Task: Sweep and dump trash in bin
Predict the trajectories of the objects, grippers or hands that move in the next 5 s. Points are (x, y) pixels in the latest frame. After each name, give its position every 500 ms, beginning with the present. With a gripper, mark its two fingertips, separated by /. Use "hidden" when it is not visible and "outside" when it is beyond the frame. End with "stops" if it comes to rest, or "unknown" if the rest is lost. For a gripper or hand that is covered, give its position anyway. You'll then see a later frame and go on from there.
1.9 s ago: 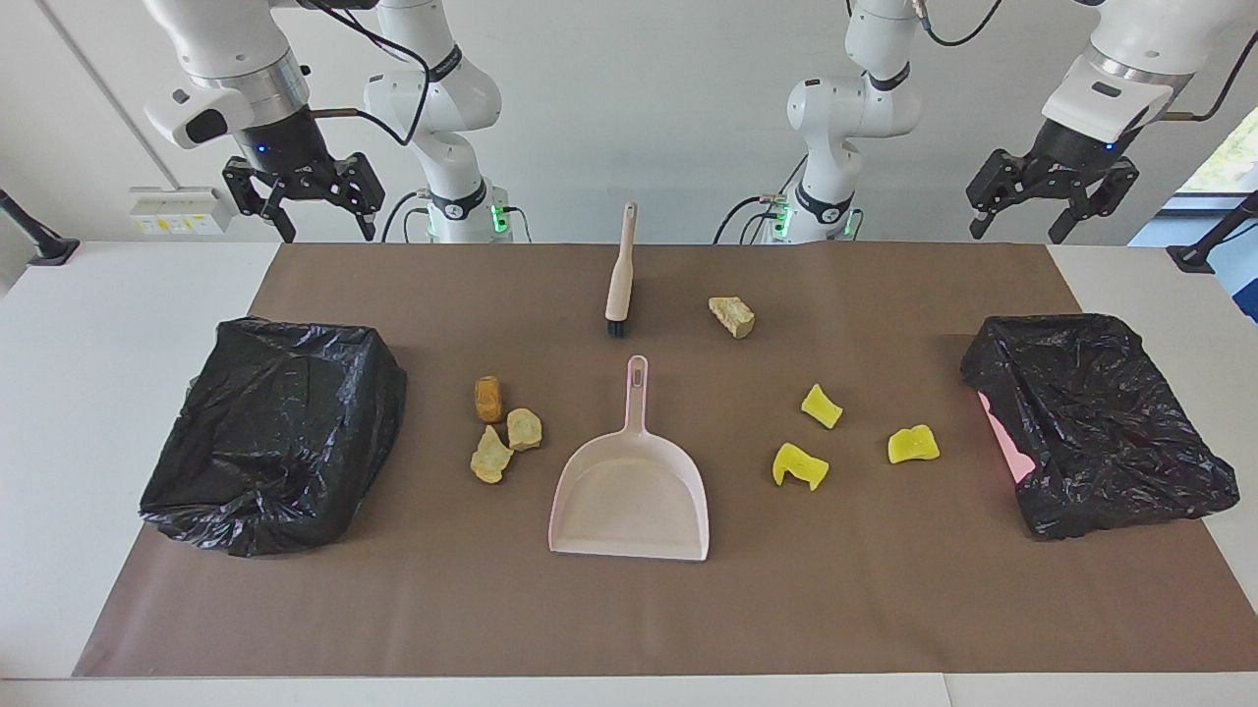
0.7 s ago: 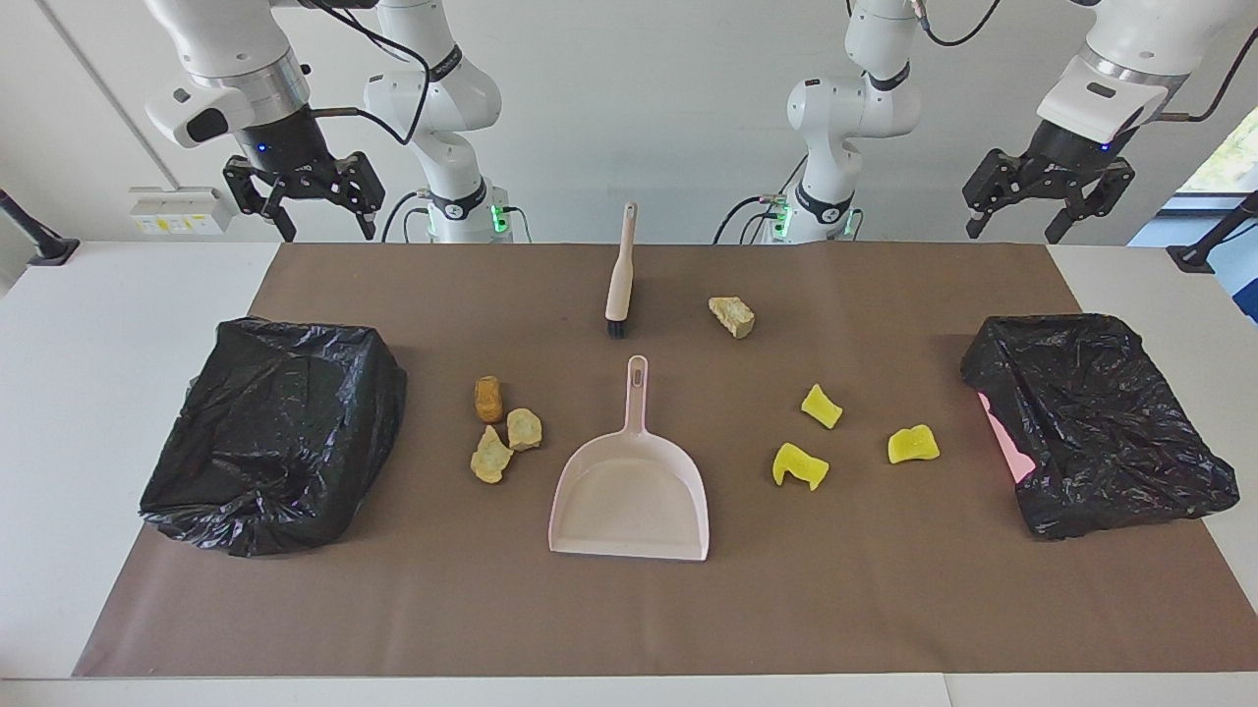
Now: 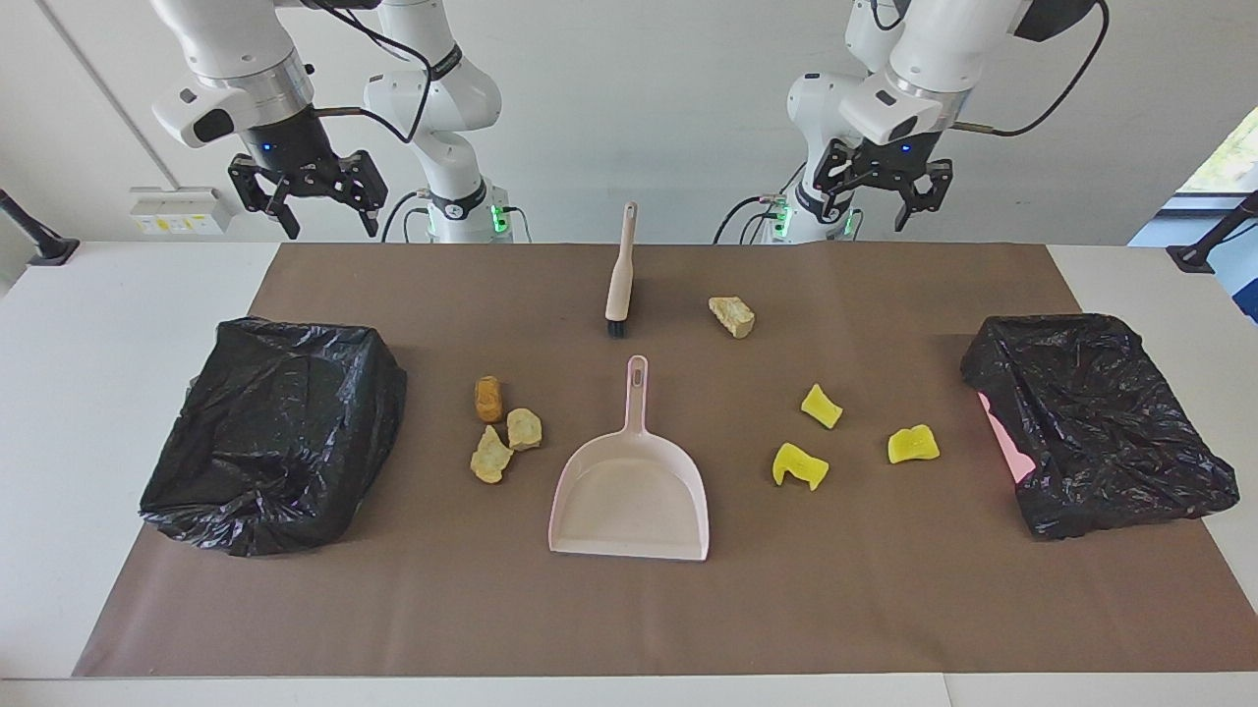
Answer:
beige hand brush: (621, 271) (621, 271) (621, 271) (621, 271) (621, 271) (617, 275) (653, 297) (755, 345) (834, 376) (926, 411) (956, 435)
robot's left gripper: (807, 211)/(871, 225) (701, 217)/(755, 230) (634, 219)/(680, 230) (611, 228)/(653, 239) (608, 228)/(646, 237) (621, 238)/(633, 240) (666, 262)/(680, 261) (740, 299)/(754, 296) (842, 335)/(858, 331) (947, 365)/(963, 362) (929, 375)/(945, 374)
robot's right gripper: (299, 234)/(372, 232) (301, 233)/(373, 231) (305, 233)/(377, 231) (331, 252)/(401, 248) (337, 255)/(406, 251) (338, 256)/(407, 252) (340, 257)/(408, 253) (344, 258)/(412, 254) (465, 310)/(528, 310) (558, 347)/(617, 349) (606, 386)/(662, 385)

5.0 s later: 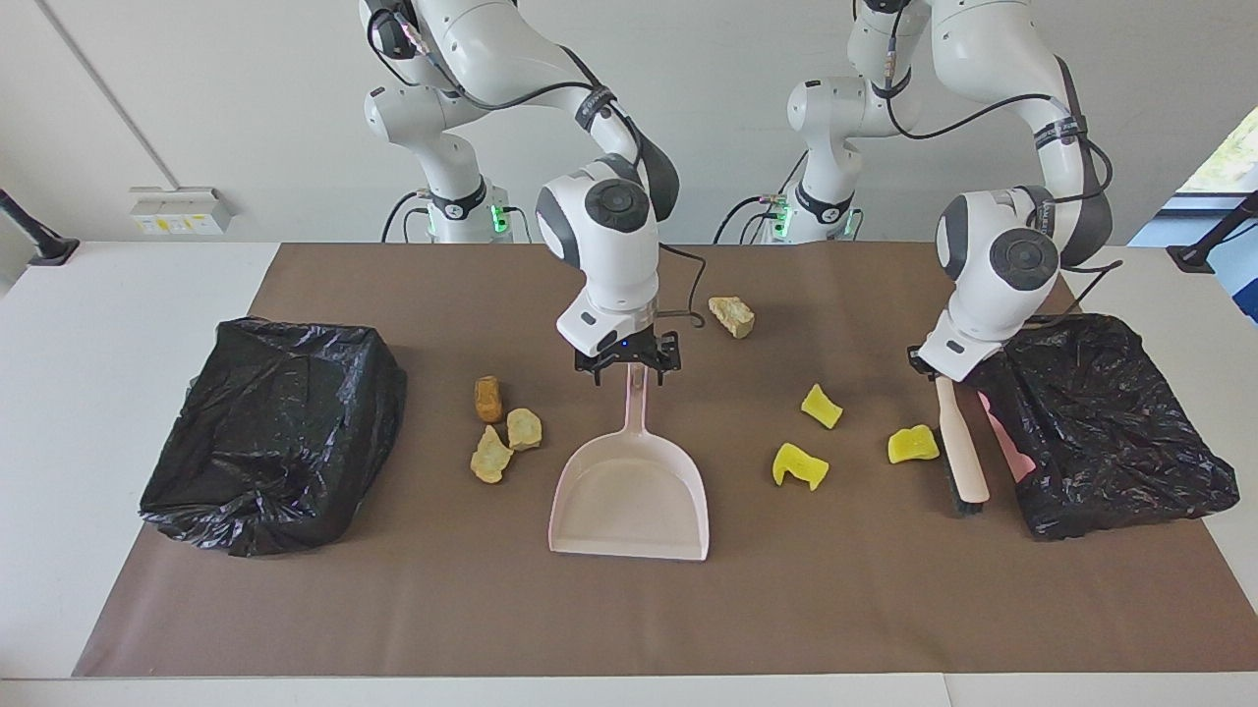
beige hand brush: (957, 436) (946, 434) (841, 417) (851, 414) (857, 408) (847, 406) (825, 410) (779, 399) (717, 362) (716, 302) (760, 277)
pink dustpan: (629, 481) (629, 481) (629, 481) (633, 478) (643, 447) (647, 411) (634, 377) stops
yellow sponge piece: (822, 407) (822, 407) (796, 394) (794, 393) (794, 393) (793, 393) (790, 393) (764, 376) (741, 356) (733, 348) (733, 348)
yellow sponge piece: (912, 444) (908, 442) (796, 420) (788, 418) (788, 418) (788, 418) (786, 418) (746, 407) (679, 381) (646, 369) (647, 369)
yellow sponge piece: (800, 465) (800, 465) (780, 462) (778, 462) (778, 462) (778, 462) (778, 462) (732, 455) (717, 435) (719, 424) (719, 424)
robot's left gripper: (927, 374)/(943, 374) (853, 365)/(868, 367) (833, 360)/(848, 363) (852, 358)/(867, 361) (851, 345)/(866, 347) (833, 353)/(847, 355) (815, 357)/(829, 360) (765, 341)/(779, 345) (711, 297)/(723, 302) (721, 247)/(735, 250) (736, 225)/(749, 220)
robot's right gripper: (607, 386)/(662, 386) (612, 396)/(667, 395) (612, 401)/(659, 401) (622, 406)/(641, 406) (599, 353)/(617, 346) (574, 331)/(584, 318) (558, 353)/(563, 339) (571, 360)/(575, 346) stops

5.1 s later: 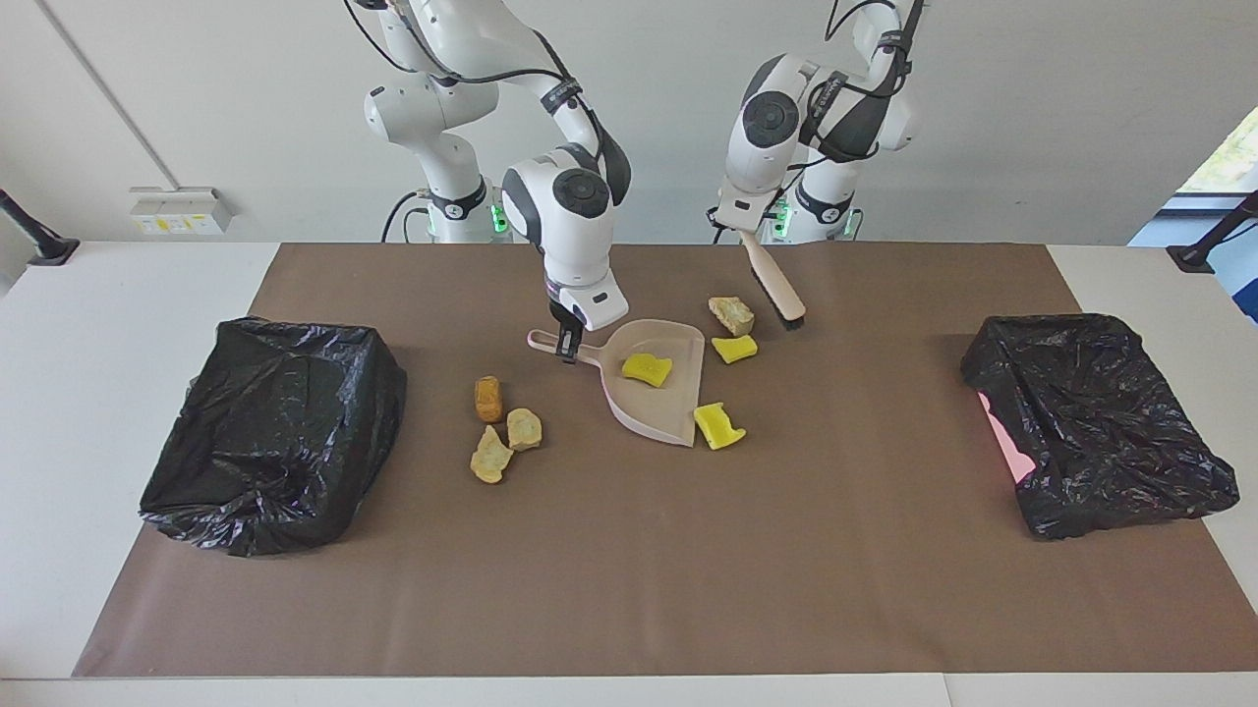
beige hand brush: (769, 273) (753, 262) (734, 287) (719, 313) (707, 319) (676, 315) (695, 336) (752, 375) (772, 392) (739, 375) (690, 353)
yellow sponge piece: (733, 348) (733, 348) (730, 358) (719, 378) (708, 386) (682, 395) (661, 389) (652, 396) (651, 399) (652, 399) (634, 388)
yellow sponge piece: (647, 369) (645, 365) (640, 364) (639, 363) (639, 363) (628, 365) (617, 367) stops
yellow sponge piece: (719, 424) (719, 422) (719, 422) (719, 422) (719, 422) (719, 421) (719, 420) (719, 420) (719, 420) (697, 417) (668, 414)
tan bread-like chunk: (731, 314) (731, 314) (727, 326) (711, 347) (700, 353) (664, 349) (653, 350) stops
robot's left gripper: (732, 227)/(744, 221) (698, 238)/(706, 229) (682, 272)/(689, 264) (686, 284)/(696, 280) (673, 276)/(686, 276) (652, 269)/(665, 271) (708, 304)/(722, 306) (774, 339)/(788, 342) (776, 337)/(790, 343) (735, 318)/(746, 325) (701, 304)/(713, 312)

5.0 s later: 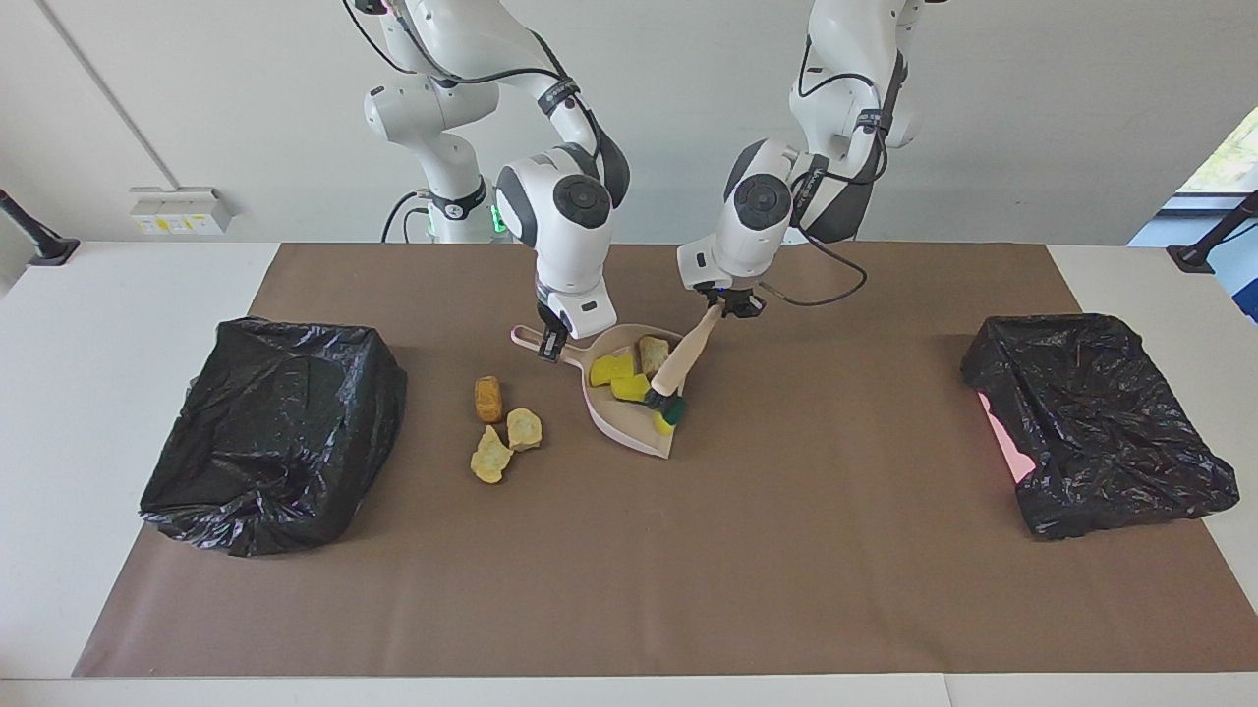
beige hand brush: (688, 352) (675, 349) (665, 336) (661, 294) (662, 269) (672, 259) (666, 251) (658, 248) (652, 250) (647, 263) (645, 263)
pink dustpan: (625, 383) (624, 384) (623, 385) (623, 385) (623, 385) (620, 387) (602, 395) (598, 397) (596, 397) (549, 399) (415, 377)
yellow sponge piece: (633, 387) (640, 400) (638, 393) (637, 360) (639, 342) (649, 338) (636, 344) (633, 346) (632, 346) (588, 350) (467, 323)
yellow sponge piece: (611, 367) (611, 364) (611, 363) (619, 356) (623, 352) (617, 363) (599, 372) (596, 373) (594, 373) (547, 375) (420, 351)
yellow sponge piece: (666, 414) (637, 420) (627, 422) (626, 422) (625, 422) (622, 426) (602, 434) (598, 436) (596, 436) (541, 442) (395, 417)
tan bread-like chunk: (655, 355) (657, 360) (658, 361) (658, 364) (658, 365) (655, 369) (639, 377) (635, 379) (634, 379) (590, 383) (467, 362)
robot's left gripper: (700, 304)/(712, 312) (699, 298)/(711, 306) (688, 269)/(699, 277) (684, 232)/(695, 239) (690, 217)/(701, 222) (687, 209)/(699, 213) (669, 206)/(682, 207) (637, 210)/(649, 209) (631, 225)/(643, 224) (630, 226)/(643, 225) (619, 233)/(663, 231)
robot's right gripper: (553, 360)/(559, 346) (552, 360)/(558, 346) (551, 361)/(556, 347) (550, 361)/(556, 347) (550, 361)/(556, 347) (545, 363)/(551, 349) (527, 368)/(534, 353) (523, 369)/(530, 355) (500, 370)/(508, 355) (426, 347)/(438, 332) (292, 312)/(310, 298)

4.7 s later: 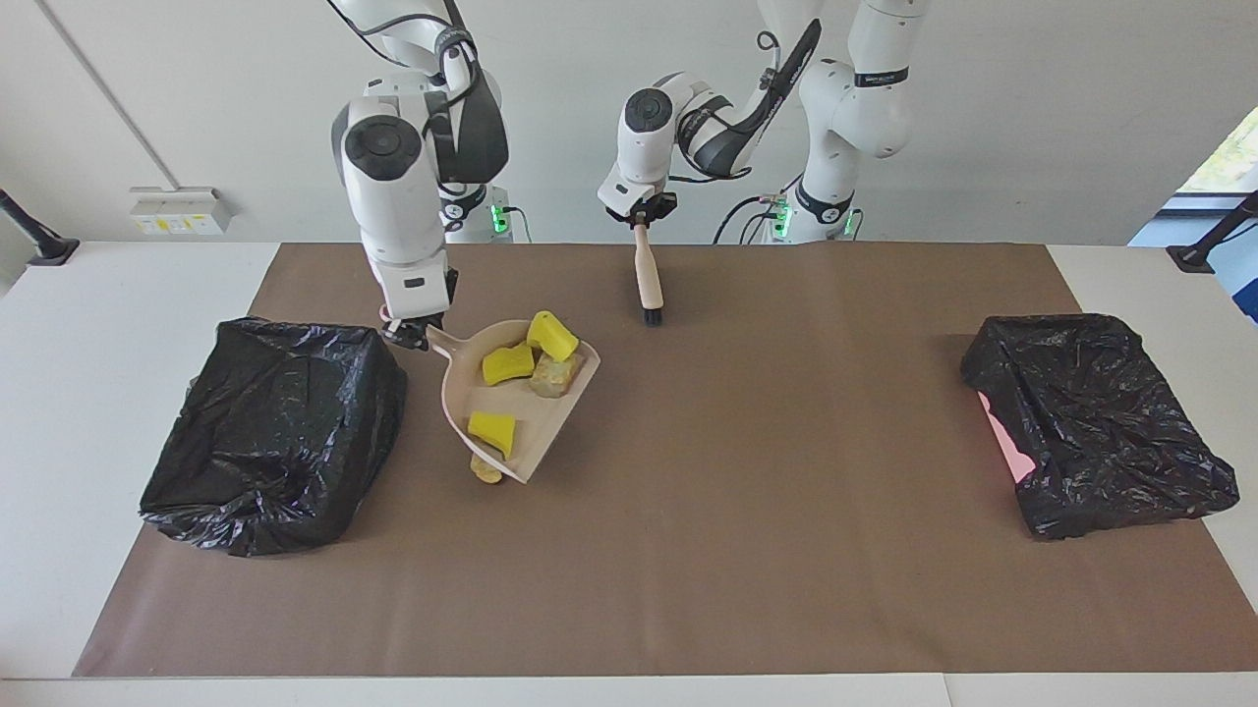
pink dustpan: (503, 389) (376, 372) (248, 355) (209, 375) (194, 384) (176, 382) (155, 377) (144, 356) (189, 305) (206, 310) (247, 316)
yellow sponge piece: (552, 336) (430, 318) (307, 300) (273, 323) (261, 334) (271, 339) (299, 343) (301, 344) (301, 344) (307, 344) hidden
yellow sponge piece: (507, 363) (382, 345) (256, 327) (217, 349) (205, 360) (216, 368) (242, 380) (243, 385) (272, 380) (301, 400) (301, 401)
yellow sponge piece: (491, 432) (353, 410) (214, 388) (204, 412) (223, 418) (232, 425) (236, 439) (223, 428) (234, 403) stops
tan bread-like chunk: (554, 373) (429, 357) (303, 341) (270, 359) (258, 366) (263, 367) (280, 365) (281, 365) (283, 364) (289, 371) hidden
robot's left gripper: (627, 227)/(648, 225) (623, 245)/(668, 245) (667, 280)/(723, 285) (786, 266)/(854, 274) (917, 222)/(990, 229) (971, 208)/(1043, 214) (980, 198)/(1055, 207) stops
robot's right gripper: (387, 335)/(401, 320) (252, 307)/(271, 294) (130, 300)/(150, 287) (97, 336)/(112, 321) (83, 348)/(95, 331) (62, 348)/(72, 330) (50, 331)/(59, 313) (22, 248)/(35, 231) (105, 260)/(115, 243) (109, 271)/(115, 252) (101, 243)/(115, 228)

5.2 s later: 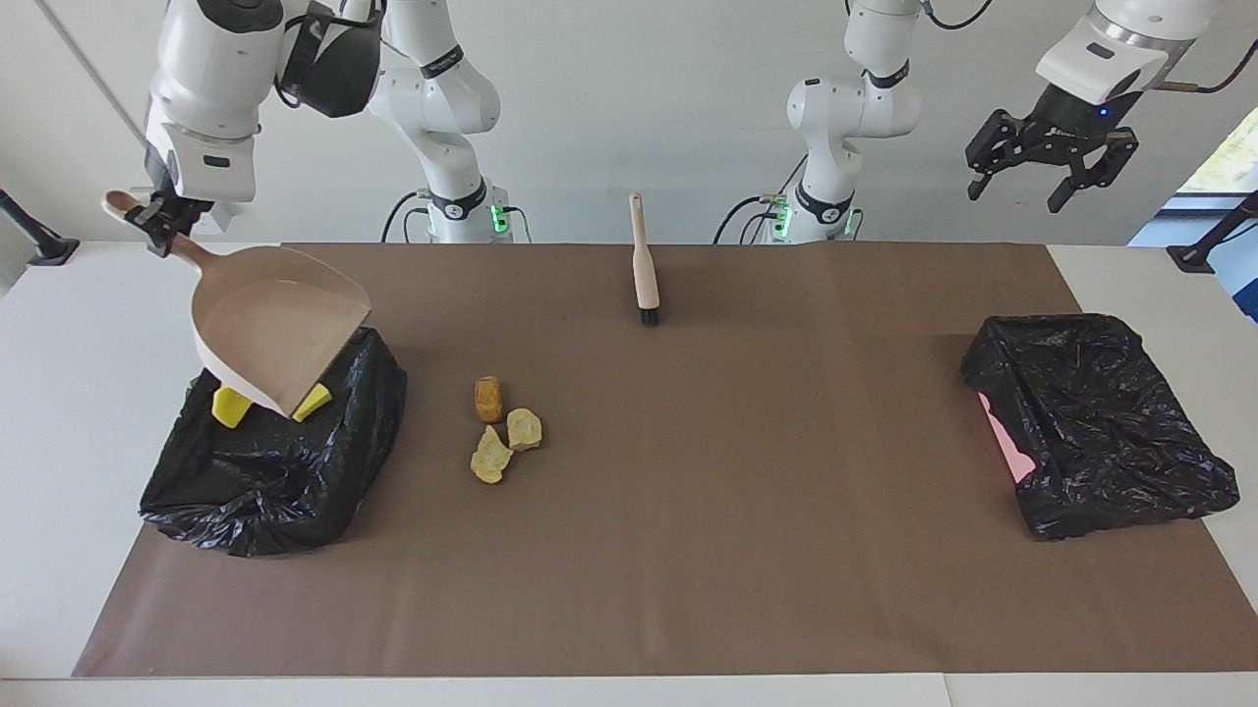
pink dustpan: (267, 318) (328, 331) (521, 390) (571, 423) (617, 451) (660, 473) (682, 487) stops
robot's left gripper: (980, 195)/(1055, 205) (980, 195)/(1055, 204) (980, 195)/(1055, 204) (980, 195)/(1055, 204) (980, 195)/(1055, 204) (978, 192)/(1052, 202) (977, 191)/(1052, 201) (951, 232)/(1028, 243) (773, 356)/(840, 366) (634, 407)/(691, 415) (650, 418)/(695, 420)
robot's right gripper: (145, 248)/(162, 235) (340, 277)/(360, 269) (484, 316)/(503, 311) (568, 353)/(587, 351) (633, 396)/(652, 395) (659, 408)/(678, 407) (644, 394)/(686, 391) (631, 287)/(685, 281) (629, 219)/(676, 210) (620, 222)/(663, 215) (625, 230)/(651, 225)

